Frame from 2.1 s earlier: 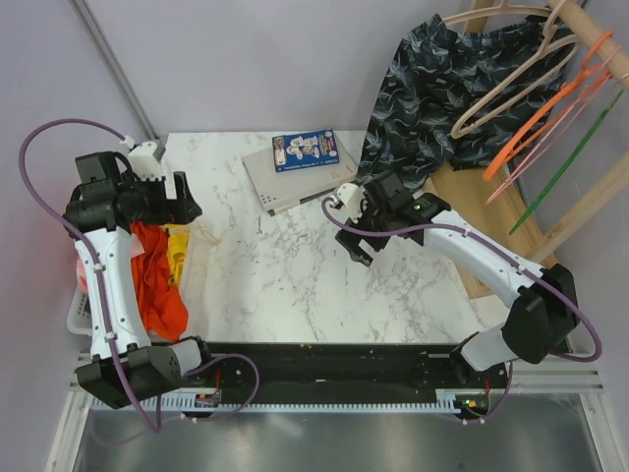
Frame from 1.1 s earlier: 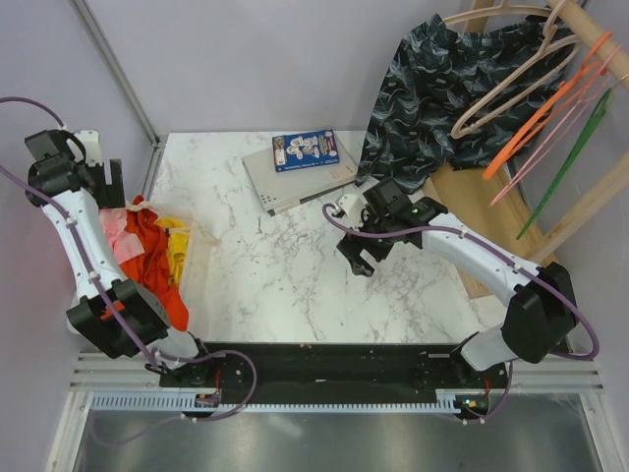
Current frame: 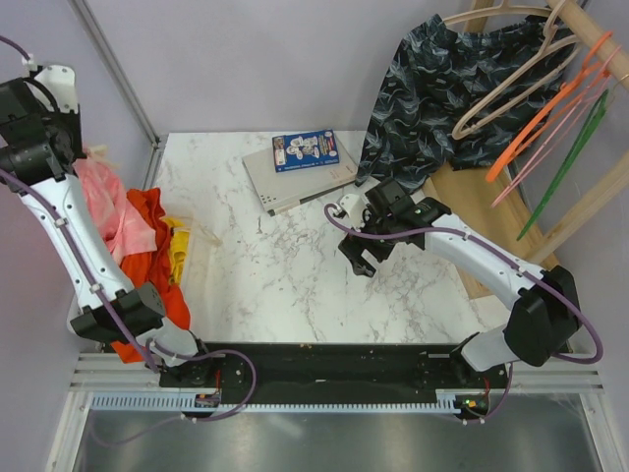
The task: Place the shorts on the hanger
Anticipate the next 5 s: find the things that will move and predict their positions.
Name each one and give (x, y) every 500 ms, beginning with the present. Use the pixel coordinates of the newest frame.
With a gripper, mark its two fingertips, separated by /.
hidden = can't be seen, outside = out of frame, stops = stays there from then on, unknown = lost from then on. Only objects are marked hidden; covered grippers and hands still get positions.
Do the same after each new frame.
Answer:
pink drawstring shorts: (108, 214) (168, 164) (241, 136) (328, 250) (325, 261) (324, 262) (324, 262) (324, 264) (330, 265) stops
robot's left gripper: (71, 141)/(71, 141) (72, 36)/(72, 36) (215, 28)/(215, 28) (294, 273)/(294, 273) (282, 301)/(279, 323) (249, 270)/(258, 288) (251, 268)/(260, 286) (261, 268)/(268, 283) (291, 268)/(302, 278) (293, 272)/(306, 280) (301, 276)/(317, 286)
robot's right gripper: (356, 272)/(371, 247) (357, 271)/(373, 245) (359, 252)/(378, 228) (380, 252)/(400, 233) (367, 263)/(375, 255) (329, 291)/(336, 279) (313, 290)/(316, 284) (350, 267)/(350, 267) (354, 275)/(354, 275) stops

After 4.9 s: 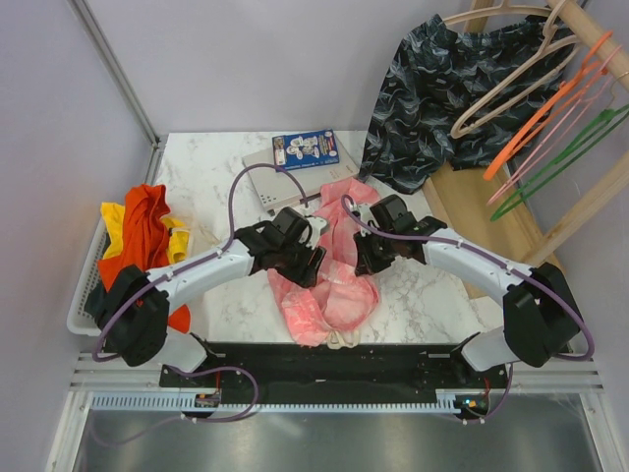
pink drawstring shorts: (330, 265) (327, 258) (312, 220) (316, 207) (324, 255) (326, 270) stops
robot's left gripper: (300, 274)/(316, 283) (282, 277)/(283, 278) (224, 193)/(224, 193) (207, 177)/(207, 177) (249, 213)/(249, 213) (260, 265)/(260, 265) (253, 281)/(262, 294) (282, 151)/(300, 178) (414, 106)/(431, 129) (450, 113)/(468, 136) (462, 125)/(462, 125)
robot's right gripper: (357, 273)/(357, 273) (368, 267)/(368, 267) (389, 187)/(389, 187) (414, 138)/(414, 138) (391, 204)/(391, 204) (394, 258)/(394, 258) (386, 288)/(401, 263) (381, 216)/(403, 180) (457, 118)/(509, 99) (474, 88)/(528, 77) (484, 81)/(540, 70)

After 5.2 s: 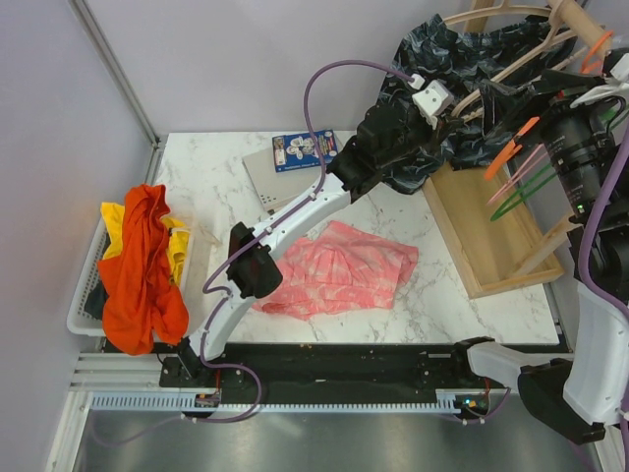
beige hanger: (526, 69) (512, 55) (494, 40) (416, 108) (337, 160) (322, 192) (340, 231) (354, 263) (355, 267) stops
robot's left gripper: (464, 119)/(464, 119) (457, 113)/(457, 113) (434, 83)/(434, 83) (348, 146)/(348, 146) (265, 212)/(265, 212) (266, 229)/(266, 229) (275, 260)/(275, 260) (283, 275)/(283, 275) stops
robot's right gripper: (489, 79)/(545, 69) (509, 74)/(570, 67) (522, 67)/(586, 64) (470, 88)/(522, 75) (400, 156)/(429, 129) (364, 177)/(387, 148) (377, 222)/(392, 184) (396, 269)/(407, 229) (395, 275)/(408, 238) (388, 261)/(400, 230) (406, 283)/(422, 245)

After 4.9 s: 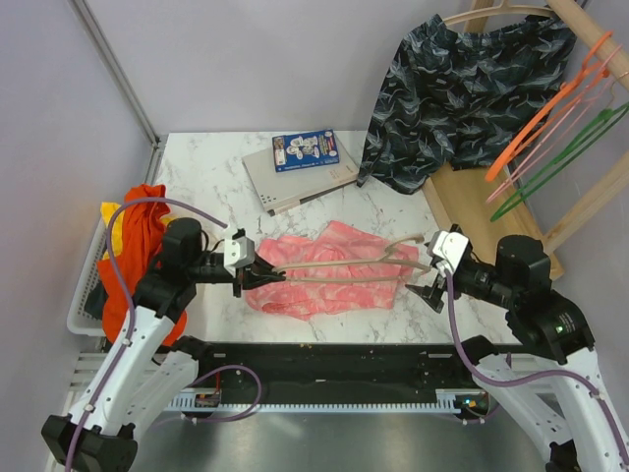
beige hanger: (356, 267) (354, 277) (354, 272) (354, 260) (351, 260) (343, 265) (350, 272) (361, 284) (371, 297) (370, 296) (365, 286)
robot's left gripper: (285, 276)/(285, 276) (285, 280)/(285, 280) (276, 249)/(279, 282) (301, 236)/(301, 268) (295, 265)/(295, 265) (289, 274)/(289, 274) (291, 275)/(290, 277) (275, 283)/(274, 306) (275, 289)/(273, 309) (278, 284)/(278, 284) (282, 274)/(282, 274)
robot's right gripper: (406, 284)/(423, 246) (399, 274)/(402, 251) (400, 251)/(400, 251) (374, 241)/(374, 241) (367, 267)/(367, 225) (363, 281)/(365, 246) (357, 267)/(357, 267) (385, 285)/(385, 285) (393, 296)/(393, 296) (389, 296)/(389, 296) (379, 284)/(379, 284)

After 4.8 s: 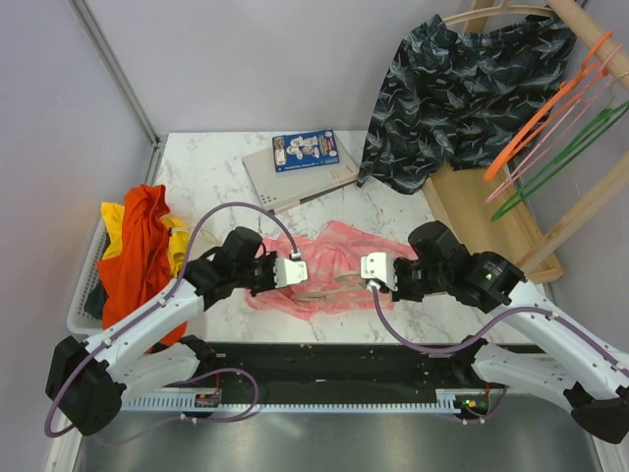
beige hanger: (368, 292) (362, 279) (352, 276) (339, 272) (334, 271) (329, 250) (323, 219) (322, 214) (321, 214) (318, 210) (315, 207)
robot's left gripper: (281, 277)/(281, 277) (290, 261)/(290, 261) (298, 259)/(298, 259) (260, 237)/(266, 258) (273, 258)/(270, 279) (276, 264)/(276, 266) (273, 251)/(273, 252) (274, 253)/(274, 254) (273, 253)/(274, 254) (271, 248)/(272, 249) (266, 250)/(267, 250)
robot's right gripper: (382, 289)/(382, 289) (374, 278)/(374, 278) (360, 276)/(360, 276) (344, 273)/(344, 273) (343, 273)/(343, 273) (333, 275)/(344, 242) (353, 270)/(361, 252) (344, 296)/(351, 276) (364, 279)/(367, 270) (373, 259)/(378, 250) (385, 245)/(385, 245)

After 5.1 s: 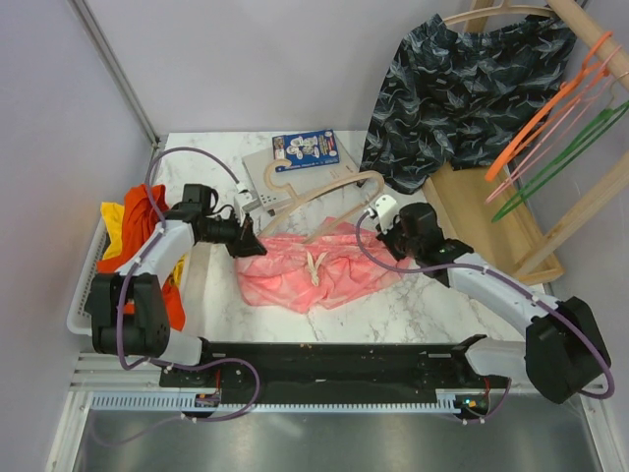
pink drawstring shorts: (317, 268) (320, 267) (321, 266) (321, 266) (319, 266) (318, 269) (328, 271) (331, 272) (332, 269) (330, 267) (329, 261)
beige hanger: (313, 206) (313, 224) (310, 246) (313, 245) (312, 245) (320, 241) (339, 244) (344, 243) (348, 237) (349, 230) (354, 216)
robot's left gripper: (265, 250)/(265, 251) (255, 258)/(255, 259) (248, 267)/(248, 268) (257, 257)/(257, 259) (256, 260)/(257, 262) (263, 250)/(264, 251) (281, 253)/(281, 254) (286, 251)/(286, 253) (285, 235)/(287, 252) (268, 228)/(270, 247) (279, 228)/(279, 229)
robot's right gripper: (388, 240)/(388, 240) (396, 241)/(396, 241) (394, 237)/(394, 237) (389, 239)/(390, 239) (381, 247)/(398, 228) (357, 244)/(366, 218) (338, 232)/(343, 204) (335, 226)/(335, 226) (335, 216)/(335, 216) (336, 211)/(336, 211) (336, 207)/(343, 175)

